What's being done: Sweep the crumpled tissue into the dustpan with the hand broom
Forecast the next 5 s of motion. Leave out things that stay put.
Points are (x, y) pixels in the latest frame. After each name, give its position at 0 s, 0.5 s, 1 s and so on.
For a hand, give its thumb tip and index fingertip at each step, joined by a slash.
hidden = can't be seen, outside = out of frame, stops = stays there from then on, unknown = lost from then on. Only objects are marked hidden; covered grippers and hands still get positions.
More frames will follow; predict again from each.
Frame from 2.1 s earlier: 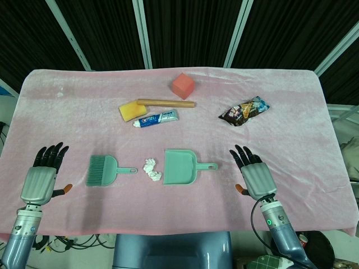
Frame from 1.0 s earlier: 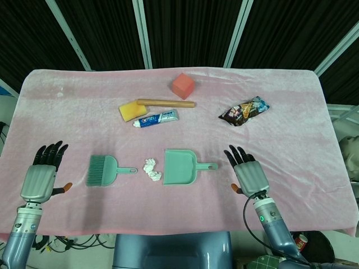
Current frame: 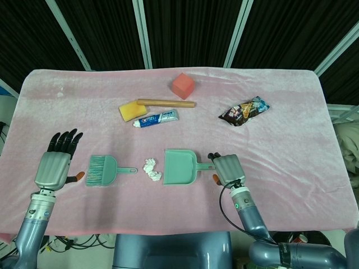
green hand broom: (107, 170) (107, 170) (107, 170) (107, 170) (107, 170) (107, 170) (107, 170) (107, 170) (107, 170) (114, 168) (129, 166)
left robot hand: (84, 173)/(82, 133) (85, 170)/(83, 130) (84, 168)/(81, 129) (85, 168)/(83, 130) (91, 168)/(93, 134) (110, 170)/(115, 150) (122, 176)/(125, 162) (123, 176)/(127, 166) (123, 175)/(125, 166) (129, 172)/(130, 164) (142, 170)/(143, 162)
right robot hand: (214, 175)/(209, 156) (208, 174)/(204, 159) (207, 173)/(203, 161) (206, 172)/(203, 163) (205, 173)/(202, 163) (208, 173)/(204, 164) (210, 173)/(207, 164) stops

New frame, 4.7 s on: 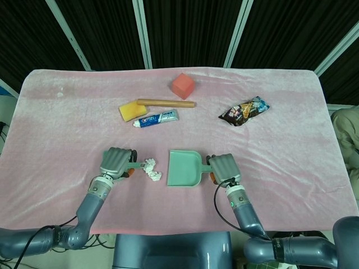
green hand broom: (120, 165) (138, 167) (156, 168) (181, 169) (187, 163) (165, 165) (183, 173) (181, 164) (172, 155) (148, 149) (139, 150)
green dustpan: (190, 169) (191, 170) (192, 172) (191, 174) (191, 174) (190, 175) (191, 175) (191, 175) (190, 175) (183, 173) (184, 172)
crumpled white tissue: (149, 165) hidden hidden hidden hidden hidden hidden hidden (189, 169) (181, 166) (182, 166)
crumpled white tissue: (155, 176) (155, 176) (155, 177) hidden (185, 180) (185, 180) (186, 180) (188, 181) (188, 181) (181, 178) (182, 178)
left robot hand: (133, 169)/(135, 161) (150, 170)/(150, 162) (167, 171)/(167, 162) (190, 172)/(190, 163) (196, 168)/(197, 158) (174, 166)/(174, 157) (193, 177)/(194, 168) (189, 168)/(189, 159) (179, 159)/(180, 150) (156, 152)/(156, 144) (149, 154)/(148, 145)
right robot hand: (211, 173)/(208, 164) (213, 174)/(209, 165) (214, 176)/(210, 166) (213, 178)/(209, 168) (213, 179)/(210, 169) (212, 180)/(209, 169) (213, 180)/(209, 169) (213, 181)/(210, 170) (211, 181)/(208, 170) (205, 179)/(202, 169) (205, 177)/(203, 167)

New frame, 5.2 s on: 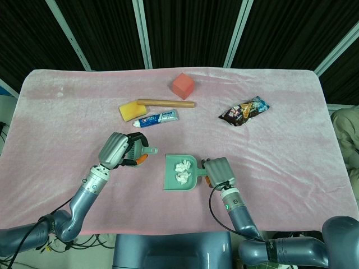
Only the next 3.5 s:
green hand broom: (137, 151) (133, 153) (127, 157) (111, 166) (102, 174) (101, 178) stops
left robot hand: (147, 155)/(146, 146) (144, 156)/(143, 148) (138, 161)/(139, 153) (123, 170)/(124, 162) (114, 177)/(116, 165) (108, 179)/(114, 156) (81, 177)/(82, 140) (42, 188)/(33, 149)
right robot hand: (206, 177)/(204, 167) (211, 178)/(206, 164) (217, 180)/(208, 152) (225, 177)/(217, 148) (228, 177)/(220, 147) (235, 178)/(228, 147) (269, 178)/(268, 143) (309, 188)/(320, 150)

